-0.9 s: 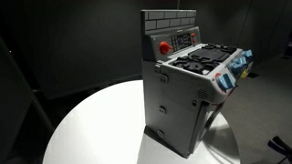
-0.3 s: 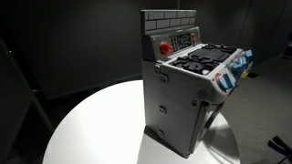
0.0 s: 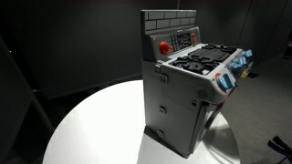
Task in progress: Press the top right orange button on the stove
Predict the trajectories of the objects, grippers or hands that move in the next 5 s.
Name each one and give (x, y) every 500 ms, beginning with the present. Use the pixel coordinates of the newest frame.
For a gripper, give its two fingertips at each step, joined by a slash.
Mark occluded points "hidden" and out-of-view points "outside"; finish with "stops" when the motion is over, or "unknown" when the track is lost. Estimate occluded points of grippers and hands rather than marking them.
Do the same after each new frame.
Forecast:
black robot gripper: outside outside (279, 45)/(290, 43) (250, 37)/(264, 35) (224, 36)/(239, 34) (210, 36)/(225, 33) (202, 37)/(218, 35) (196, 37)/(212, 35) (194, 37)/(209, 35) (208, 36)/(224, 33) (222, 35)/(239, 32)

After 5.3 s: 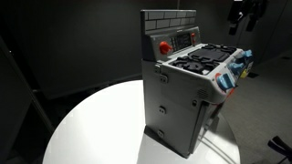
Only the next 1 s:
black robot gripper: (231, 34)/(249, 31) (258, 41)/(276, 37) (272, 48)/(289, 45)

